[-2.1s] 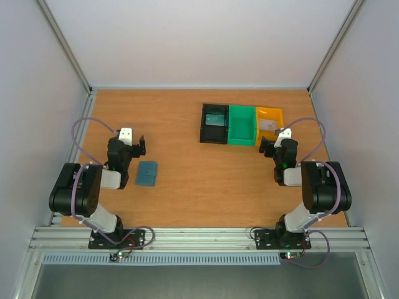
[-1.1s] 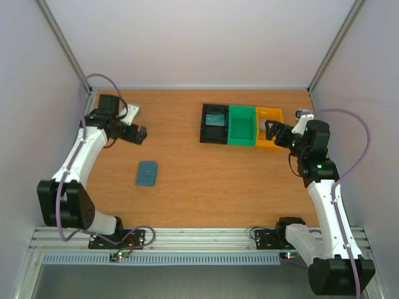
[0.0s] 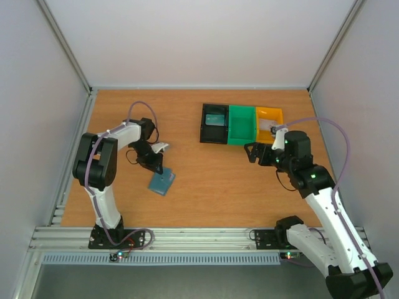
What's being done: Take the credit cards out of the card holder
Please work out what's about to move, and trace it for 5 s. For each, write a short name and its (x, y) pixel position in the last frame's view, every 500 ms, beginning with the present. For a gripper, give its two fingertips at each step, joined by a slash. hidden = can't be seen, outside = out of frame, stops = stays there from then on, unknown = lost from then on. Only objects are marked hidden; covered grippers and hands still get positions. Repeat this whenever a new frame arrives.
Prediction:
teal card holder: (161, 181) (170, 171) (178, 160) (183, 156) (185, 158) (193, 156) (198, 159) (190, 158) (185, 145) (175, 128) (171, 126)
red credit card: hidden hidden (185, 156) (186, 156) (188, 158) (195, 156) (201, 159) (193, 158) (188, 144) hidden hidden
robot's left gripper: (158, 173)/(161, 173) (164, 171)/(165, 171) (172, 155)/(173, 156) (178, 147)/(178, 148) (178, 149)/(179, 150) (171, 135)/(176, 150) (162, 159)/(163, 182) (185, 164)/(180, 185) (187, 168)/(186, 171) (172, 142)/(174, 144) (169, 141)/(171, 143)
robot's right gripper: (244, 150)/(265, 143) (211, 167)/(226, 156) (192, 173)/(205, 162) (189, 165)/(195, 153) (191, 158)/(192, 155) (202, 153)/(202, 149) (210, 162)/(210, 158) (201, 157)/(200, 153) (200, 156)/(198, 151) (204, 130)/(214, 119) (169, 135)/(178, 125)

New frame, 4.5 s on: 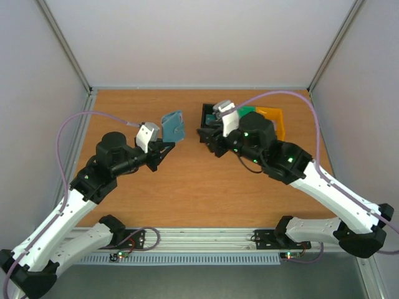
teal card holder: (173, 126) (171, 126) (168, 126) (180, 141) (189, 154) (190, 159) (189, 160) (190, 161) (190, 163) (198, 155) (211, 144)
robot's left gripper: (171, 142)/(173, 144) (169, 141)/(171, 143) (167, 142)/(170, 144) (177, 154)/(179, 156) (184, 167)/(184, 170) (185, 171)/(185, 174) (185, 172)/(185, 175) (185, 172)/(185, 175) (185, 174)/(184, 177) (185, 170)/(185, 177) (172, 151)/(185, 168)
robot's right gripper: (199, 131)/(209, 120) (169, 134)/(178, 125) (174, 128)/(175, 128) (210, 138)/(218, 128) (210, 158)/(214, 130) (204, 155)/(205, 136) (199, 161)/(199, 144) (204, 171)/(203, 151) (200, 160)/(199, 145) (195, 159)/(195, 156) (228, 143)/(230, 142)

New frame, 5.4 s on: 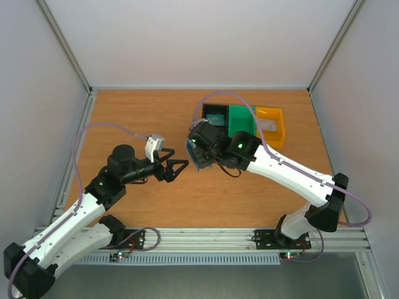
teal card holder: (196, 154) (184, 159) (185, 166) (191, 170) (202, 168) (200, 162) (196, 159) (193, 163) (189, 167) (187, 169) (189, 165)
red credit card: hidden hidden (193, 166) (199, 169) (209, 169) hidden hidden hidden hidden (193, 171) (195, 168)
robot's left gripper: (174, 151)/(188, 162) (170, 153)/(184, 159) (180, 162)/(181, 162) (185, 170)/(186, 171) (181, 162)/(185, 170) (166, 164)/(172, 170) (165, 161)/(179, 170) (177, 157)/(191, 164) (177, 155)/(179, 158) (181, 167)/(181, 167) (177, 157)/(180, 164)
robot's right gripper: (201, 149)/(203, 147) (189, 156)/(191, 154) (196, 162)/(197, 160) (198, 175)/(199, 164) (210, 165)/(211, 162) (232, 149)/(234, 147) (203, 156)/(205, 154) (196, 153)/(198, 151) (188, 156)/(189, 154) (197, 173)/(199, 160) (199, 169)/(199, 166)

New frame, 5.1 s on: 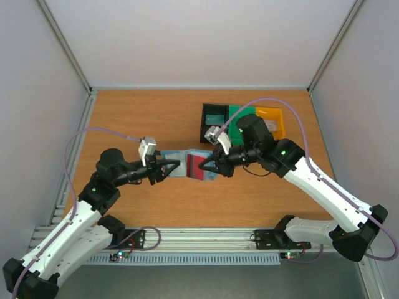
teal card holder: (189, 164) (206, 145) (191, 154) (190, 160) (191, 163) (190, 163) (189, 162) (192, 160) (199, 154) (206, 161) (209, 175)
red credit card: (196, 167) (212, 148) (195, 156) (193, 163) (194, 167) (193, 167) (192, 166) (190, 165) (187, 160) (184, 160) (183, 160)
robot's left gripper: (174, 155)/(178, 162) (164, 147)/(173, 156) (187, 158)/(189, 164) (182, 164)/(185, 171) (188, 169)/(188, 169) (186, 168)/(186, 168) (184, 167)/(184, 167) (182, 168)/(182, 168) (181, 164)/(181, 164) (172, 162)/(172, 162) (175, 164)/(175, 164)
robot's right gripper: (200, 166)/(201, 163) (213, 147)/(215, 146) (197, 155)/(199, 153) (196, 165)/(197, 162) (198, 167)/(198, 164) (198, 172)/(197, 165) (204, 169)/(203, 166) (206, 167)/(206, 164) (211, 163)/(211, 160) (218, 178)/(218, 177) (216, 188)/(217, 188)

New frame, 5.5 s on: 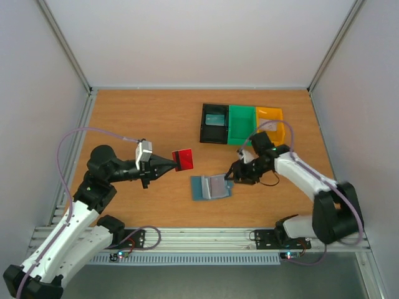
red credit card: (183, 160) (184, 162) (187, 157) (194, 130) (188, 98) hidden hidden hidden hidden hidden hidden
robot's left gripper: (176, 164)/(176, 164) (177, 166)/(177, 166) (177, 165)/(177, 165) (168, 142)/(177, 166) (157, 148)/(172, 162) (154, 150)/(170, 162) (151, 150)/(167, 162) stops
robot's right gripper: (226, 180)/(234, 179) (206, 179)/(208, 144) (188, 164)/(188, 163) (208, 128)/(208, 127) (194, 93)/(194, 93) (192, 95)/(192, 95) (245, 96)/(245, 95) (246, 120)/(247, 120) (243, 119)/(243, 119) (242, 120)/(242, 120) (241, 118)/(241, 116)

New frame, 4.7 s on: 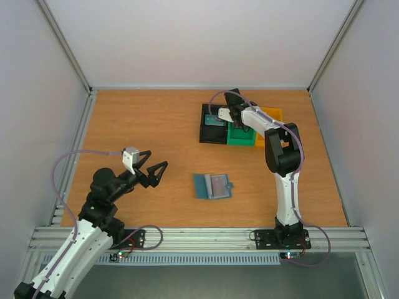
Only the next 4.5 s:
teal card holder: (213, 186) (213, 186) (213, 186) (213, 186) (213, 186) (211, 187) (208, 186) (206, 180) (205, 172) (205, 169)
robot's left gripper: (150, 152)/(166, 162) (150, 152)/(166, 162) (150, 152)/(166, 162) (156, 156)/(170, 165) (179, 186)/(193, 186) (195, 187)/(203, 186) (200, 186)/(201, 186) (200, 182)/(200, 182) (193, 172)/(193, 173) (192, 171)/(192, 172)
robot's right gripper: (242, 119)/(241, 118) (242, 119)/(241, 116) (244, 127)/(242, 115) (245, 113)/(254, 97) (225, 180)/(232, 177) (220, 186)/(224, 184) (213, 182)/(217, 181) (225, 173)/(233, 167) (226, 169)/(232, 154) (231, 170)/(235, 148)

